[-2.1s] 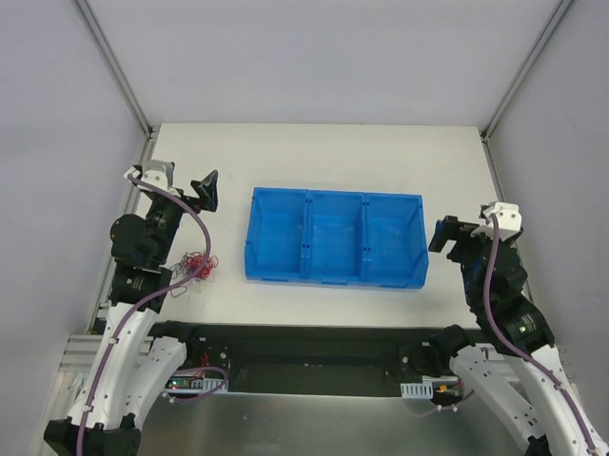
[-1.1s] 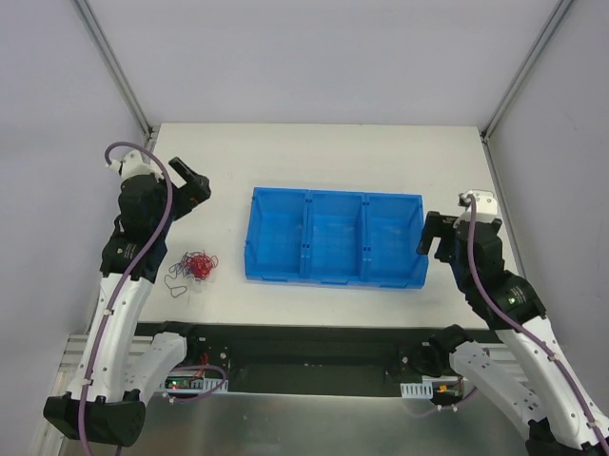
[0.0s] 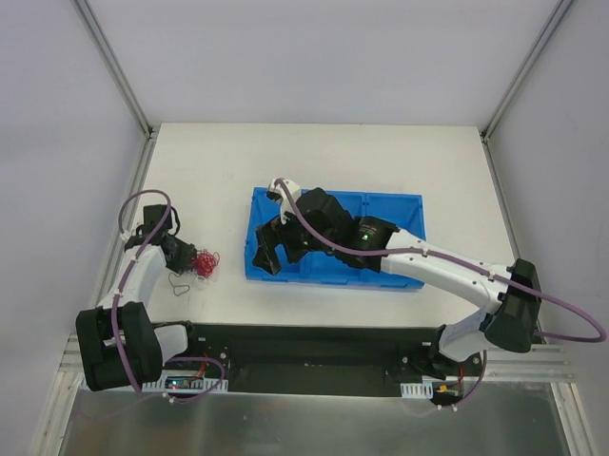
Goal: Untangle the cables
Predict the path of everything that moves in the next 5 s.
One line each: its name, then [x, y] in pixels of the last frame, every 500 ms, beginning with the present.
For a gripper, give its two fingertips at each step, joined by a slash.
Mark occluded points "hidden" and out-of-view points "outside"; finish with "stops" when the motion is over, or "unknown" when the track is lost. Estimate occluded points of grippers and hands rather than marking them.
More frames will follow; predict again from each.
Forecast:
long red cable: [205, 263] [216, 246] [223, 234] [230, 234] [232, 237] [233, 240] [234, 243] [235, 244] [234, 241] [229, 234] [221, 200]
short red cable: [205, 263] [216, 246] [223, 234] [230, 234] [232, 237] [233, 240] [234, 243] [235, 246] [234, 244] [230, 240] [221, 215]
purple cable: [186, 273] [203, 257] [211, 238] [215, 233] [216, 236] [218, 237] [219, 240] [222, 246] [221, 243] [218, 238] [216, 234]
robot's left gripper: [188, 265]/[193, 258] [202, 242]/[203, 241] [211, 226]/[212, 225] [214, 222]/[215, 221] [216, 225]/[217, 224] [217, 226]/[218, 225] [220, 230]/[221, 229] [214, 236]/[224, 226] [212, 254]/[223, 236] [220, 262]/[228, 246] [211, 257]/[217, 240]
robot's right gripper: [254, 262]/[278, 241] [262, 262]/[287, 242] [224, 242]/[248, 225] [228, 218]/[240, 218] [221, 222]/[232, 224] [223, 229]/[241, 231] [221, 227]/[232, 228] [228, 224]/[228, 224] [227, 212]/[227, 212] [222, 197]/[222, 197] [222, 131]/[222, 131]

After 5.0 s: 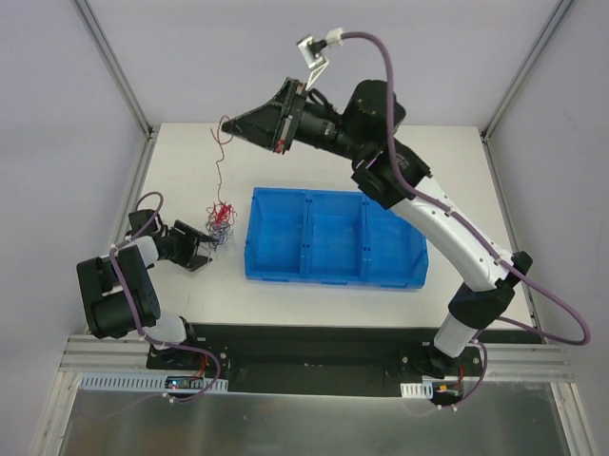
long red cable: [221, 198] [232, 201] [229, 199] [218, 183] [206, 177] [259, 199] [272, 209] [249, 204] [227, 225] [224, 238] [228, 272]
short red cable: [221, 213] [234, 220] [234, 218] [223, 202] [209, 196] [254, 233] [272, 244] [259, 242] [254, 267] [247, 271] [241, 284]
purple cable: [216, 234] [223, 238] [225, 238] [226, 234] [224, 230] [222, 227] [234, 237] stops
robot's left gripper: [211, 257]/[216, 240] [197, 228]/[209, 212] [214, 211]/[231, 208] [217, 201]/[234, 186] [194, 202]/[198, 195] [177, 209]/[182, 199] [218, 204]/[230, 190] [207, 213]/[226, 209] [168, 230]/[192, 211] [189, 246]/[210, 222] [216, 266]/[232, 239]
robot's right gripper: [223, 126]/[223, 126] [223, 125]/[223, 125] [213, 118]/[213, 118] [189, 107]/[189, 107] [184, 113]/[184, 113] [288, 65]/[288, 65] [272, 69]/[272, 69] [219, 63]/[219, 63] [159, 100]/[159, 100] [141, 125]/[141, 125] [180, 234]/[180, 234]

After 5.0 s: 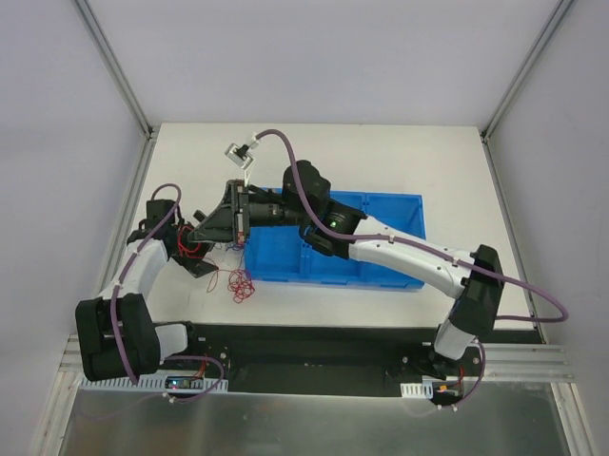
long red cable: [228, 275] [244, 265] [236, 252] [223, 229] [256, 253] [253, 263] [259, 262] [280, 258] [305, 253] [314, 248] [325, 244]
short red cable: [241, 285] [243, 281] [227, 262] [202, 230] [220, 252] [224, 258] [229, 257] [223, 246] [212, 234] [220, 244] [219, 243]
purple cable: [234, 237] [234, 237] [208, 218] [170, 205] [181, 227] hidden [179, 241] stops
robot's left gripper: [218, 266]/[235, 239] [237, 255]/[239, 251] [210, 210]/[211, 209] [178, 216]/[179, 215] [176, 239]/[177, 237] [189, 264]/[206, 239] [212, 266]/[226, 254] [212, 252]/[213, 251] [201, 238]/[203, 236] [201, 234]/[202, 232] [193, 230]/[194, 229]
robot's right gripper: [189, 235]/[189, 235] [255, 218]/[255, 218] [262, 222]/[262, 222] [263, 223]/[263, 223] [337, 248]/[337, 248] [315, 255]/[315, 255] [324, 252]/[324, 252] [370, 263]/[370, 263] [437, 274]/[437, 274] [460, 266]/[460, 266] [504, 254]/[504, 254]

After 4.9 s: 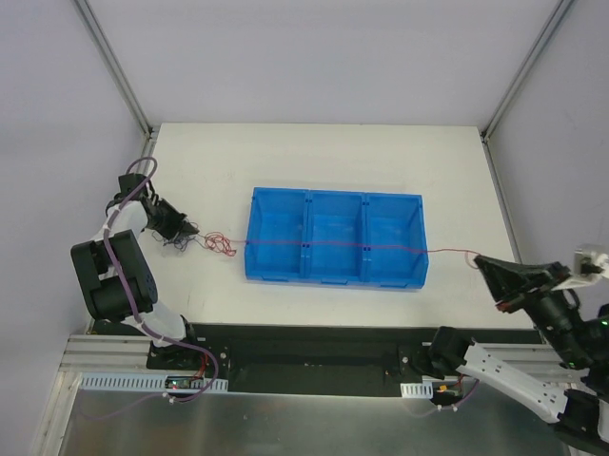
long red cable: [322, 244] [348, 246] [369, 247] [367, 253] [277, 273] [267, 275] [266, 274] [265, 268] [259, 228] [261, 165] [270, 177]
short red cable: [218, 243] [228, 243] [229, 244] [229, 257] [229, 250] [231, 250] [231, 250] [229, 248] [217, 236] [210, 234] [203, 210]
robot's left gripper: [196, 230]/[196, 229] [188, 229]/[189, 227] [176, 231]/[177, 230] [174, 230]/[175, 229] [192, 218]/[207, 204] [225, 271]/[232, 264] [225, 277]/[231, 269] [233, 268]/[234, 267] [211, 239]/[212, 239] [201, 236]/[203, 235] [197, 203]/[199, 203]
robot's right gripper: [478, 255]/[478, 255] [519, 256]/[519, 256] [580, 257]/[580, 257] [564, 252]/[564, 252] [366, 259]/[366, 259] [326, 258]/[326, 258] [329, 251]/[329, 251] [325, 252]/[325, 252] [287, 153]/[287, 153] [311, 50]/[311, 50] [331, 113]/[331, 113]

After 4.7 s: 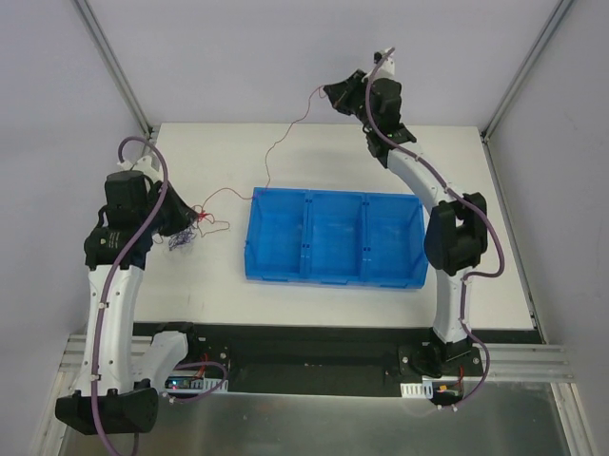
long red cable: [264, 172] [275, 180] [257, 188] [253, 190] [251, 190] [240, 184] [235, 167] [269, 171] [289, 177] [342, 182] [386, 190]
short red cable: [207, 220] [200, 202] [205, 191] [210, 187] [209, 186] [184, 180] [153, 183] [147, 204] [146, 204] [146, 220] [162, 210]
purple cable: [181, 237] [179, 233] [179, 232] [182, 232] [184, 233] [188, 232] [194, 234] stops
robot's left gripper: [196, 214]/[198, 214] [191, 189]/[193, 188] [198, 177]/[200, 176] [209, 174]/[210, 173] [210, 175]/[211, 174] [145, 170]/[146, 169] [107, 183]/[108, 182] [91, 198]/[92, 196] [94, 196]/[95, 195] [88, 194]/[89, 193] [118, 183]/[120, 182]
robot's right gripper: [325, 87]/[325, 87] [341, 130]/[346, 131] [259, 169]/[277, 160] [225, 188]/[234, 177] [220, 184]/[222, 183] [254, 182]/[254, 182] [312, 157]/[312, 157] [414, 145]/[414, 145] [435, 155]/[435, 155] [464, 164]/[464, 164] [470, 162]/[470, 162]

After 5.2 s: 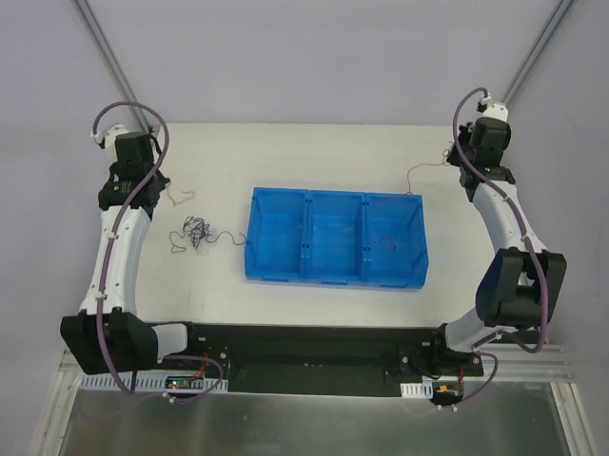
long red cable: [402, 196] [422, 190] [415, 197] [396, 216] [392, 229] stops
short red cable: [177, 195] [198, 212] [195, 201] [195, 200] [197, 196] [209, 194] [212, 193] [209, 192] stops
robot's left gripper: [149, 183]/[151, 182] [185, 200]/[187, 199] [184, 191]/[186, 190] [185, 191]/[187, 190] [181, 185]/[182, 184] [194, 182]/[195, 182] [198, 183]/[199, 182] [196, 179]/[197, 179] [189, 184]/[190, 183] [192, 183]/[193, 182] [193, 178]/[194, 178]
robot's right gripper: [457, 149]/[457, 149] [488, 102]/[488, 102] [458, 133]/[458, 133] [401, 212]/[401, 212] [415, 233]/[415, 233] [398, 240]/[402, 241] [379, 226]/[401, 226] [232, 175]/[251, 159] [211, 195]/[232, 184] [218, 191]/[240, 184] [204, 201]/[223, 194]

